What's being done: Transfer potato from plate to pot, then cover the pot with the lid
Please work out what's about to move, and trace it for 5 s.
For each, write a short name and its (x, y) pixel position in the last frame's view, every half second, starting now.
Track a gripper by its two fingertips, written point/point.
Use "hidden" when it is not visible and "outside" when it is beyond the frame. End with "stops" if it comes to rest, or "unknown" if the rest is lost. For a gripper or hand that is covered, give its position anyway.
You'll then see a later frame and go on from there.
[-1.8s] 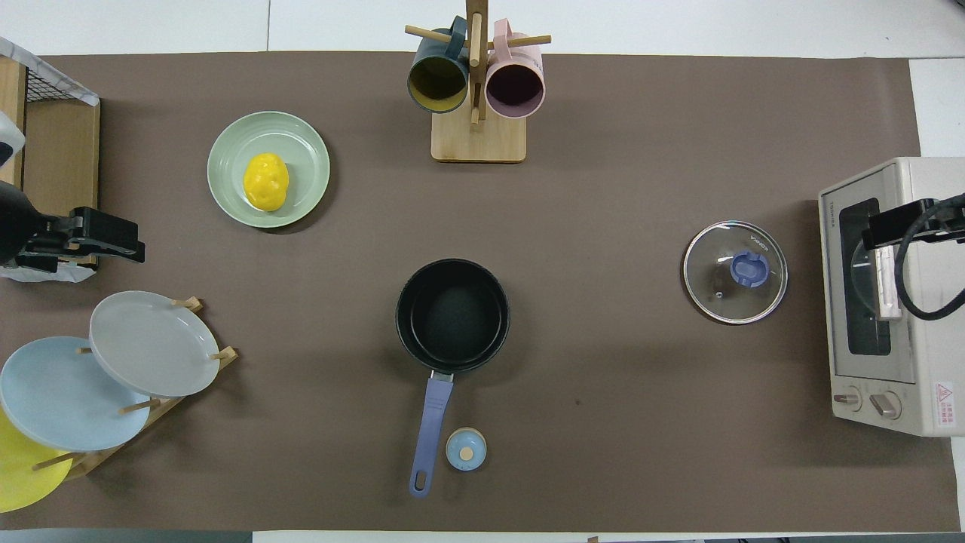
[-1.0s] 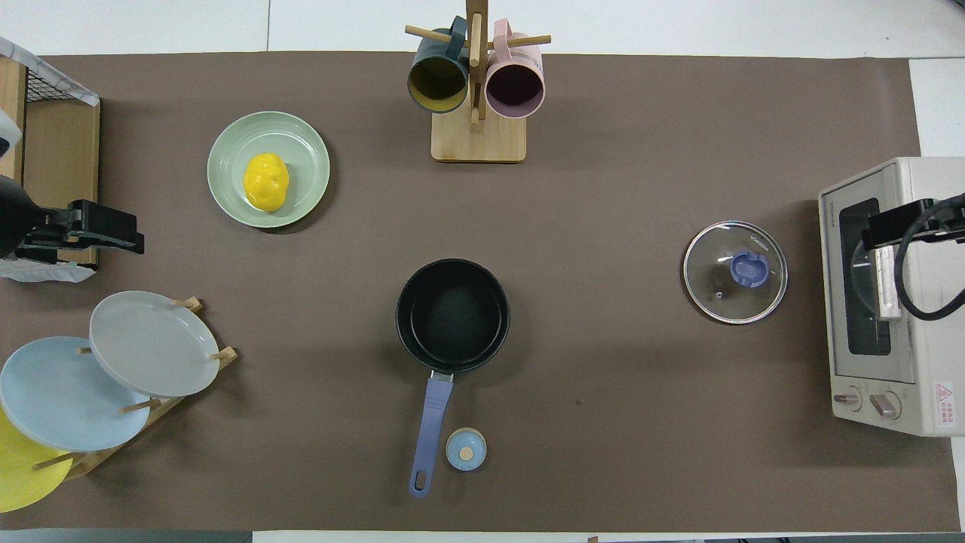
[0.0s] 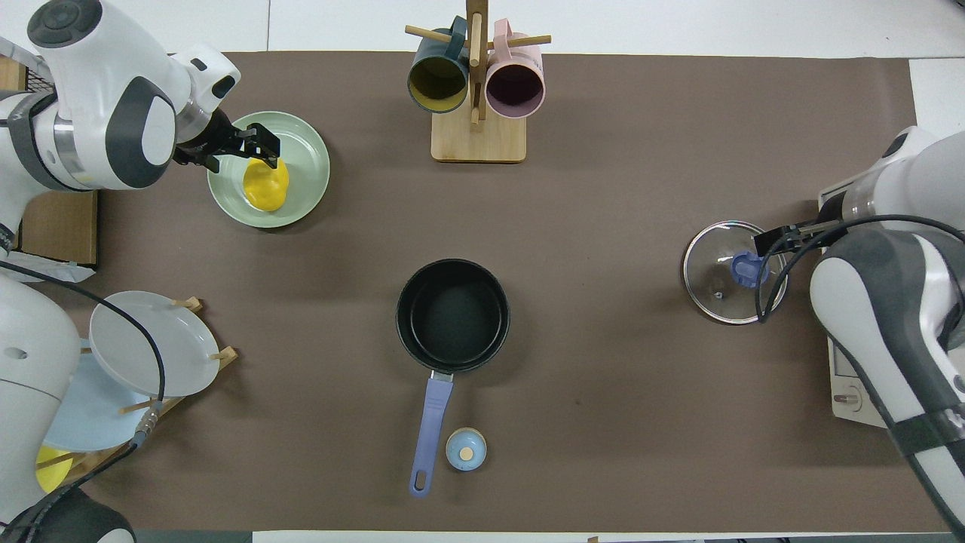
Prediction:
yellow potato: (265, 181) (265, 181) (264, 183) (263, 182) (262, 187) (307, 236) (401, 301) (455, 324) stops
glass lid with blue knob: (734, 273) (734, 273) (734, 273) (734, 273) (735, 273) (737, 273) (728, 270) (717, 265) (716, 264) (720, 262) (748, 260)
robot's left gripper: (268, 160)/(214, 164) (273, 158)/(220, 162) (284, 169)/(233, 172) (280, 174)/(241, 176) (269, 158)/(231, 160) (327, 221)/(279, 227) (459, 307)/(416, 312) (471, 304)/(433, 309) (472, 313)/(436, 315) (472, 321)/(436, 323) (478, 319)/(427, 320)
robot's right gripper: (827, 234)/(763, 246) (783, 245)/(727, 257) (771, 256)/(717, 268) (768, 259)/(715, 270) (773, 263)/(724, 272) (764, 265)/(728, 271) (756, 261)/(720, 270) (742, 254)/(705, 265) (742, 253)/(705, 264) (747, 248)/(709, 259) (784, 255)/(740, 267)

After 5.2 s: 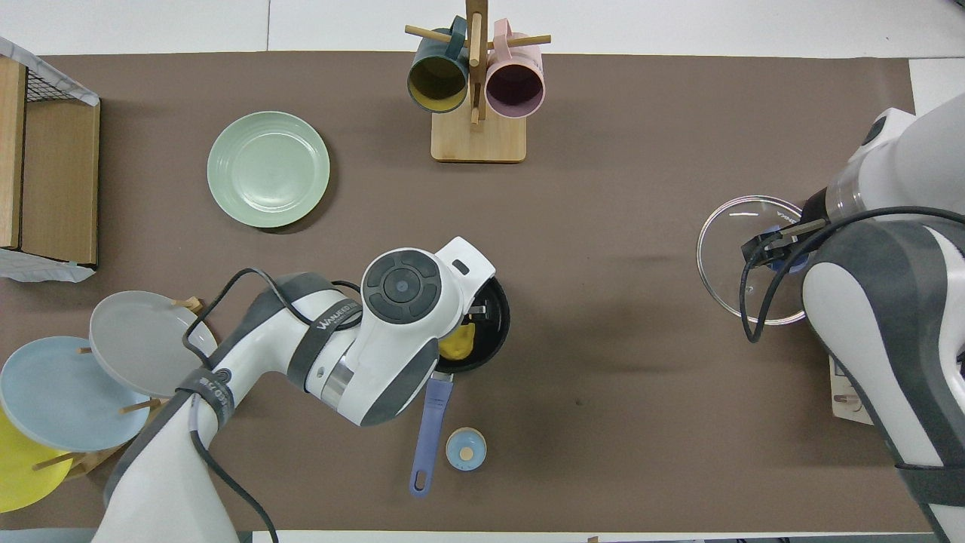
glass lid with blue knob: (761, 259) (733, 255) (674, 259) hidden (451, 300) hidden hidden hidden (452, 314) stops
robot's left gripper: (473, 314)/(418, 316) (377, 239)/(308, 252) (184, 230)/(109, 238) (156, 240)/(73, 246) (169, 251)/(88, 257) (166, 244)/(84, 250) (141, 240)/(60, 245) (141, 240)/(60, 245) (129, 239)/(48, 246) stops
robot's right gripper: (795, 248)/(749, 260) (768, 240)/(719, 253) (640, 267)/(589, 276) (469, 292)/(424, 297) (474, 289)/(431, 292) (478, 306)/(435, 311) (471, 318)/(430, 323) (473, 320)/(432, 325) (469, 315)/(429, 321) stops

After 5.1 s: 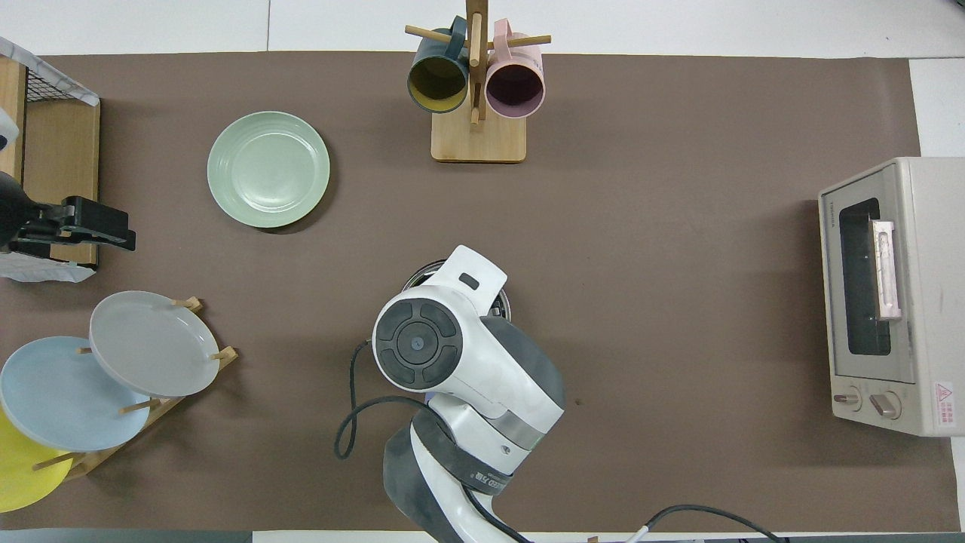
robot's right gripper: (471, 312)/(430, 319) (489, 297)/(429, 306) (562, 248)/(489, 248) (795, 221)/(709, 225) (910, 242)/(821, 250) (945, 252)/(855, 259) (951, 251)/(864, 259) (952, 249)/(865, 257) (960, 249)/(872, 256) outside/(876, 251) (948, 243)/(862, 249)

